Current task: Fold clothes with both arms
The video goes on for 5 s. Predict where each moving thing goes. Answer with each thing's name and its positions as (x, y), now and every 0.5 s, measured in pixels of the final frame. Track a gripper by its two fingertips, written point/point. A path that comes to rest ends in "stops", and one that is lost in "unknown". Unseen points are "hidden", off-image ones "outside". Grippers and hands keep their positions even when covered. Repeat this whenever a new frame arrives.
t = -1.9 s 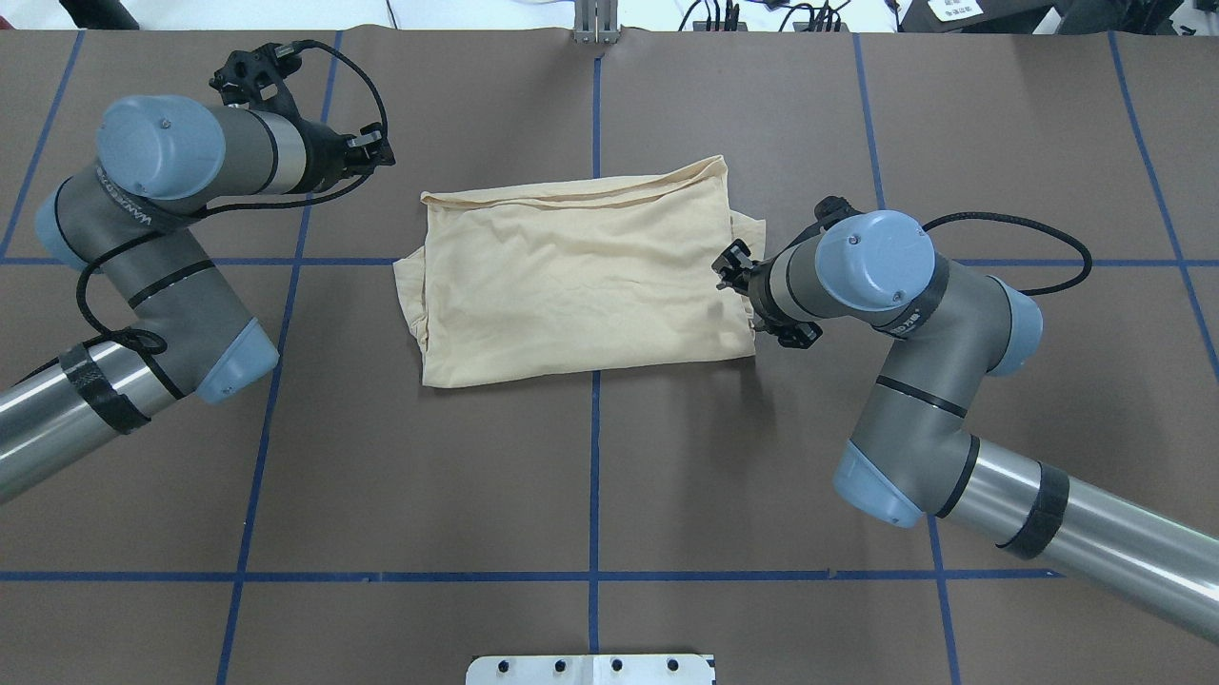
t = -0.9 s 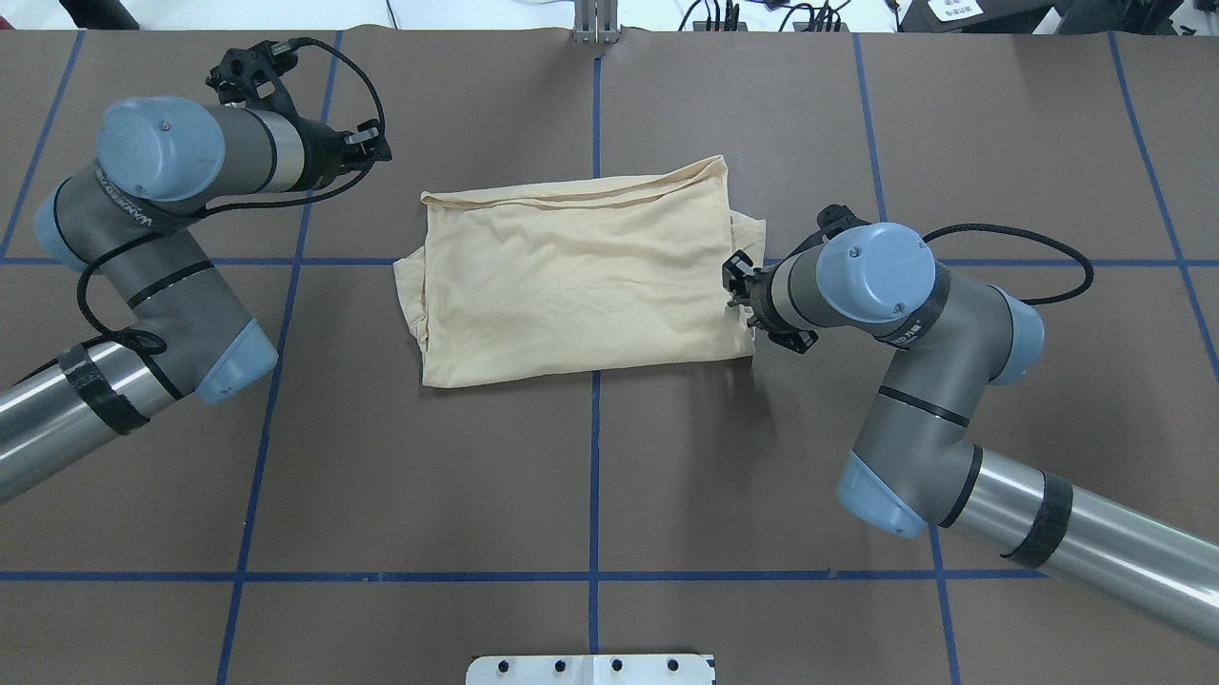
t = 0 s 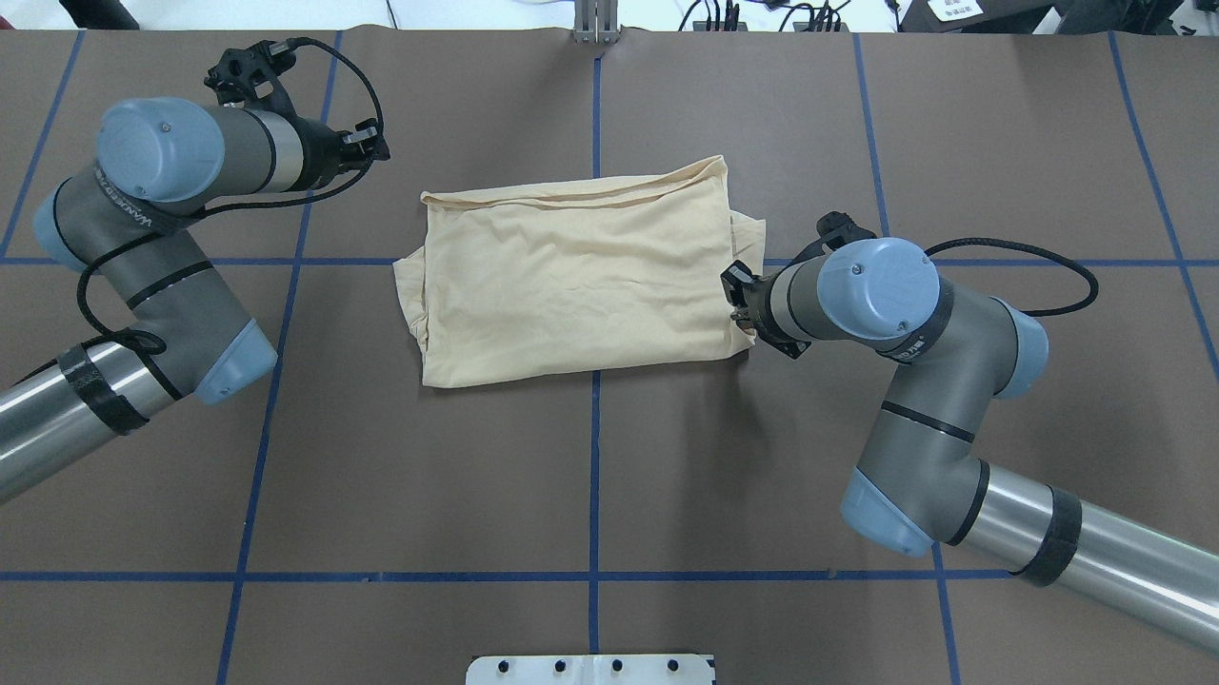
cream shirt: (581, 276) (593, 289) (607, 313) (627, 364) (646, 415) (651, 430) stops
robot's left gripper: (366, 160)/(386, 151) (365, 161)/(386, 152) (365, 164)/(387, 154) (374, 161)/(396, 151) (390, 178)/(412, 166) (403, 236)/(426, 222) (430, 333)/(460, 317) (437, 385)/(468, 372) (444, 401)/(474, 390) stops
robot's right gripper: (736, 313)/(741, 319) (748, 323)/(749, 323) (756, 404)/(756, 404) (726, 548)/(727, 548) (712, 649)/(719, 654) (702, 569)/(755, 618) (750, 386)/(810, 445) (752, 354)/(811, 408) (751, 352)/(809, 406) (744, 348)/(802, 403) (738, 344)/(796, 399)

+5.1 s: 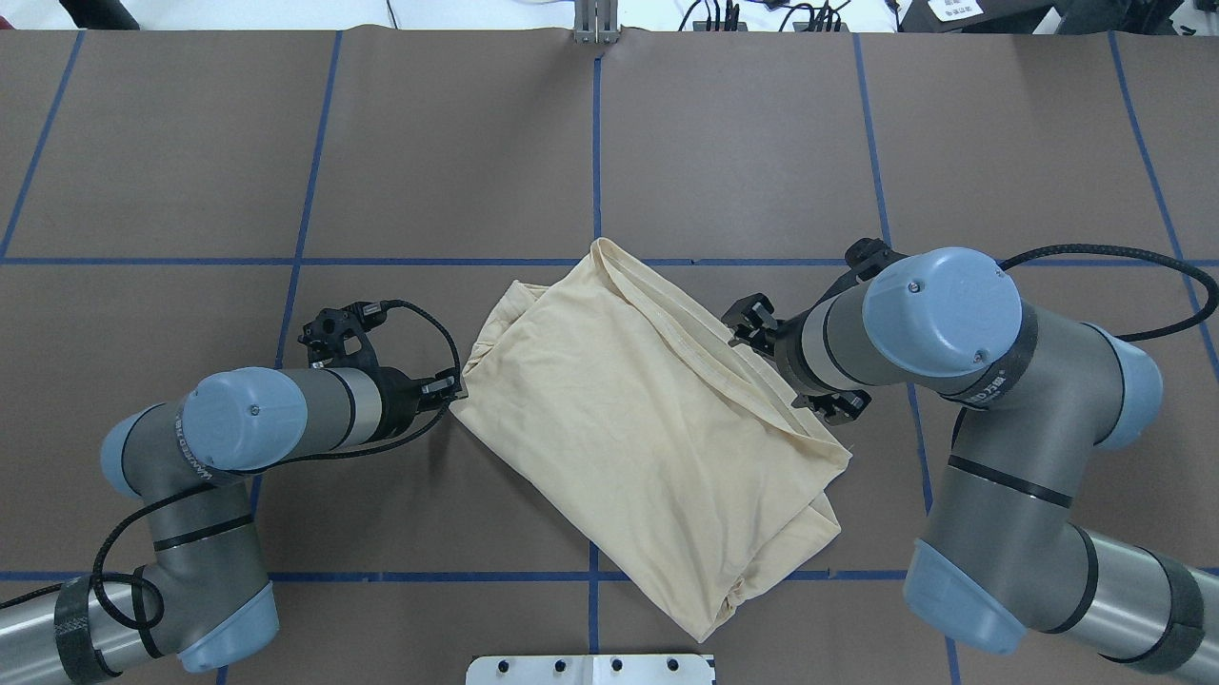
cream shirt: (651, 430) (651, 430) (634, 418) (568, 380) (520, 320) stops
robot's left gripper: (438, 399)/(465, 389) (452, 396)/(454, 396) (442, 355)/(443, 355) (419, 222)/(420, 222) (396, 147)/(404, 145) (338, 144)/(374, 136) (321, 142)/(358, 133) stops
robot's right gripper: (737, 343)/(795, 398) (737, 343)/(795, 398) (735, 339)/(793, 395) (736, 323)/(793, 379) (667, 305)/(719, 365) (613, 352)/(642, 424) (555, 376)/(567, 448) (543, 387)/(555, 457) (562, 435)/(576, 505) (567, 450)/(582, 520) (564, 445)/(581, 513)

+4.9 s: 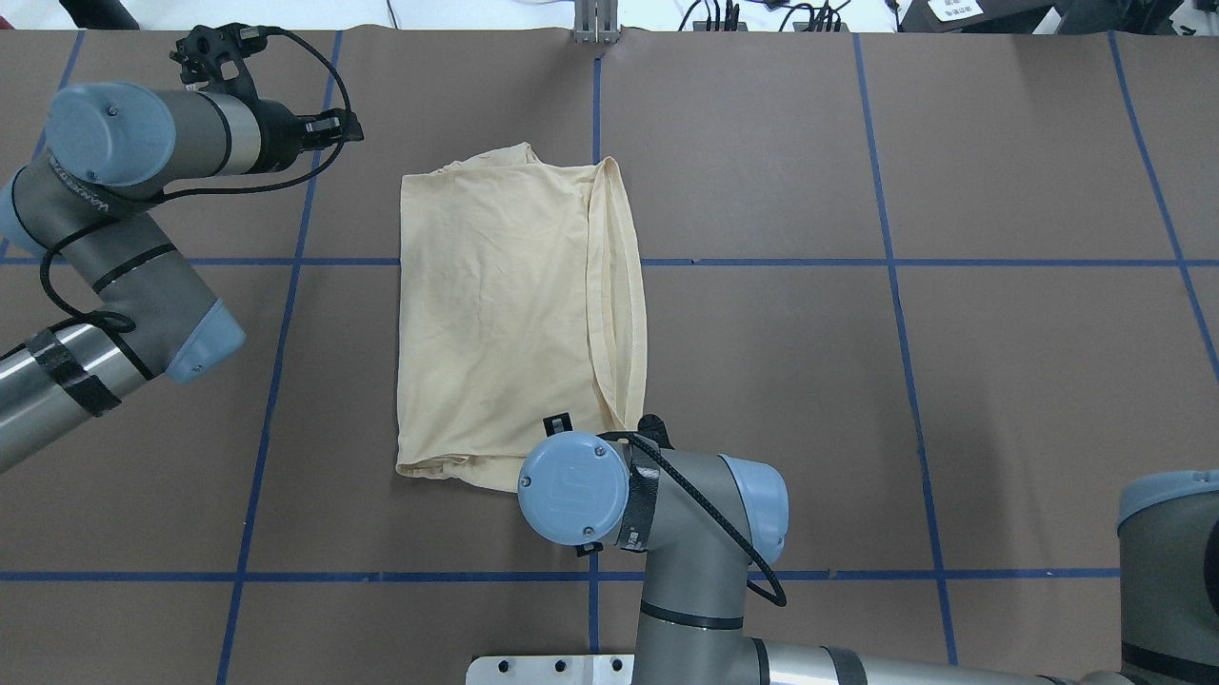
cream shirt: (520, 320) (520, 320) (520, 320) (520, 320) (520, 320) (520, 320) (520, 320) (526, 324) (531, 331) (535, 338) (535, 340)
robot's left gripper: (324, 141)/(360, 132) (323, 141)/(360, 132) (323, 140)/(360, 131) (321, 141)/(358, 132) (320, 142)/(356, 133) (314, 146)/(351, 137) (314, 146)/(351, 137) (313, 172)/(350, 158) (356, 298)/(404, 256) (391, 425)/(429, 372) (412, 484)/(443, 431)
robot's right gripper: (564, 450)/(581, 519) (564, 441)/(581, 508) (563, 435)/(580, 502) (563, 434)/(579, 498) (565, 442)/(576, 485) (567, 457)/(568, 461) (561, 457)/(561, 457) (587, 462)/(587, 463) (601, 467)/(601, 467) (601, 478)/(601, 479) (601, 479)/(601, 480)

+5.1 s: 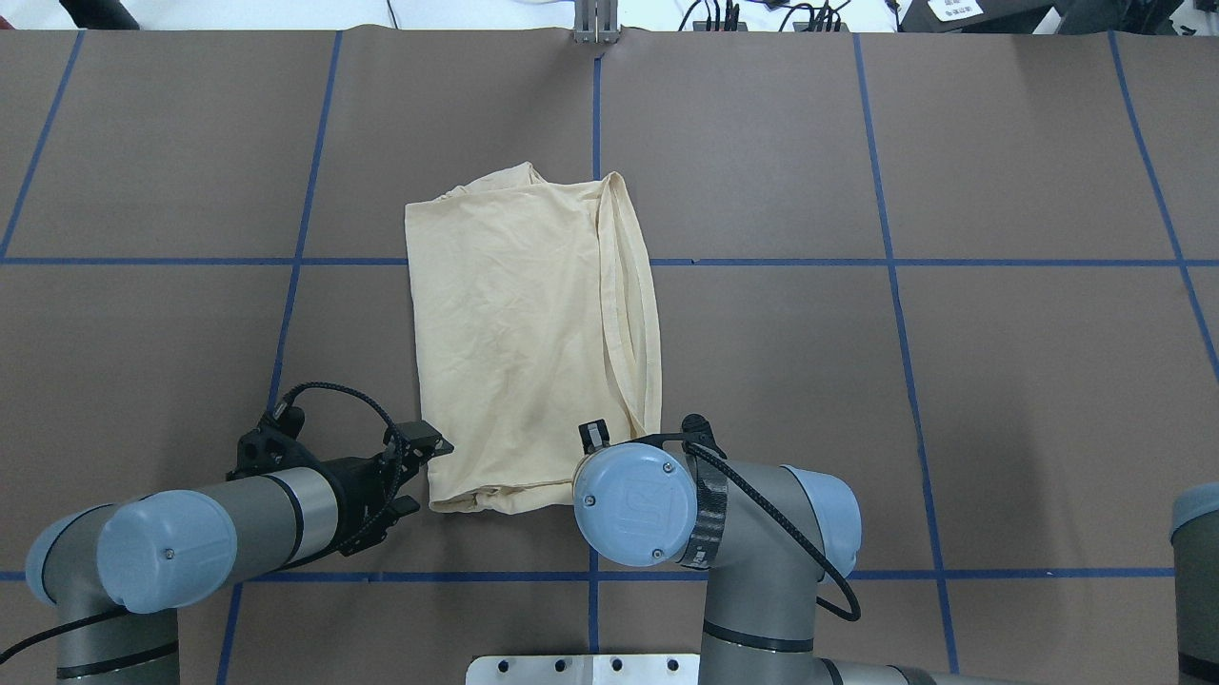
cream shirt: (535, 341) (535, 341) (535, 341) (536, 342) (538, 353) (533, 353) (526, 337) (520, 314) (514, 291) (513, 280) (520, 282)
robot's left gripper: (417, 497)/(448, 445) (426, 515)/(453, 472) (434, 518)/(453, 487) (444, 503)/(445, 502) (455, 504)/(456, 503) (455, 500)/(456, 498) (433, 405)/(433, 403) (438, 320)/(438, 319) (411, 223)/(412, 222) (399, 208)/(399, 207) (376, 198)/(387, 177)
robot's right gripper: (601, 479)/(601, 480) (604, 480)/(604, 481) (604, 480)/(604, 481) (607, 480)/(608, 481) (610, 485)/(610, 486) (627, 466)/(627, 467) (613, 345)/(614, 345) (576, 259)/(576, 259) (573, 210)/(573, 211) (564, 181)/(570, 191) (559, 92)/(589, 147)

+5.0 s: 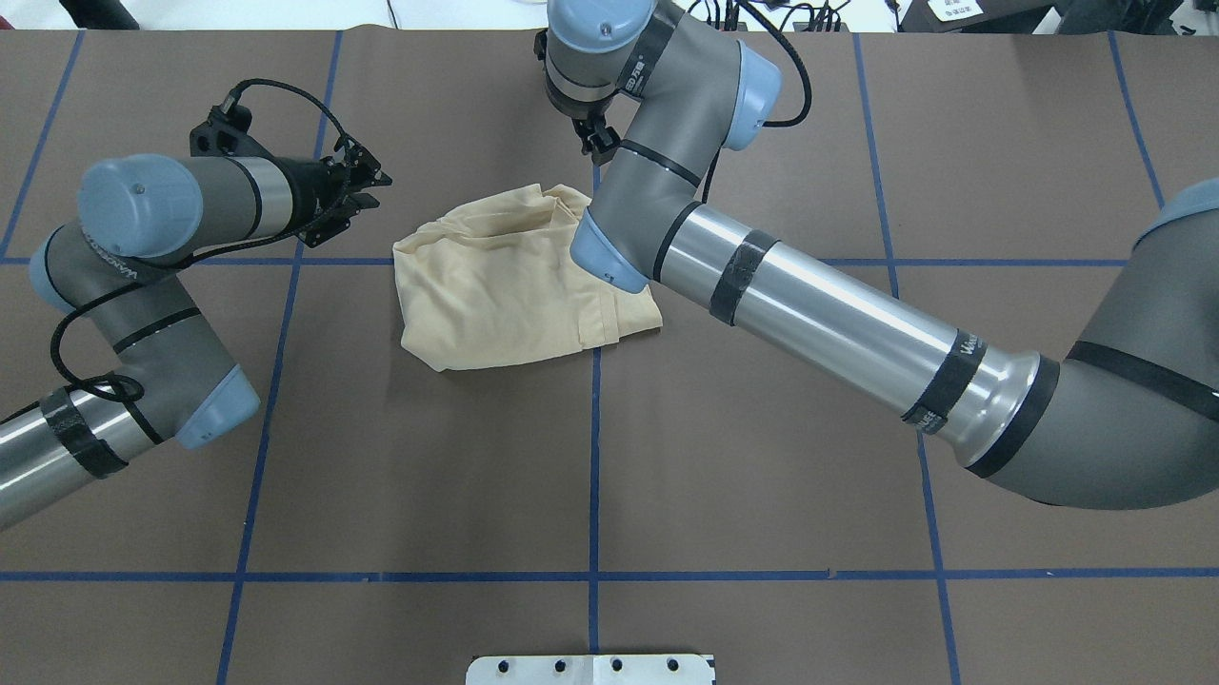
robot's left gripper: (376, 198)/(387, 177) (332, 158)/(350, 140) (181, 145)/(241, 138) outside/(4, 148) outside outside outside outside outside outside outside
robot's right gripper: (559, 92)/(589, 147) (660, 63)/(711, 110) (878, 58)/(946, 78) (1131, 67)/(1204, 76) outside outside outside outside outside outside outside

